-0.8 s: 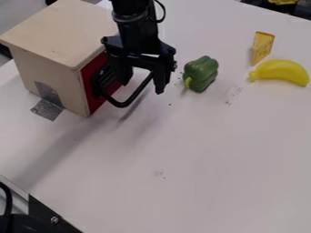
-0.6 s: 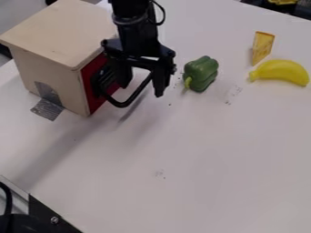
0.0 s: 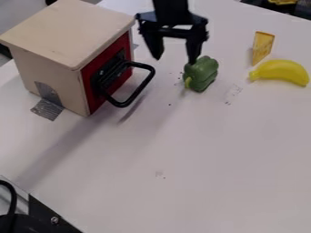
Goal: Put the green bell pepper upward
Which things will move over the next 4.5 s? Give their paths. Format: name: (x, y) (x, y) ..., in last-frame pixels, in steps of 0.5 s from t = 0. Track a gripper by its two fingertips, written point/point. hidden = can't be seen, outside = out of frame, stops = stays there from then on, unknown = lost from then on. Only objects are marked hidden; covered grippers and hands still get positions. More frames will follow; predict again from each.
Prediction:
green bell pepper: (201, 74) (201, 74) (202, 75) (203, 76) (205, 65) (217, 79) (234, 122) (236, 123) (236, 117) (236, 112)
black robot gripper: (157, 60)/(192, 64) (193, 45)/(226, 50) (189, 64)/(221, 72) (186, 81)/(216, 91) (187, 73)/(219, 82) (199, 86)/(233, 98) (215, 124)/(249, 139) (216, 124)/(251, 139) (216, 108)/(252, 123) (216, 92)/(253, 106)

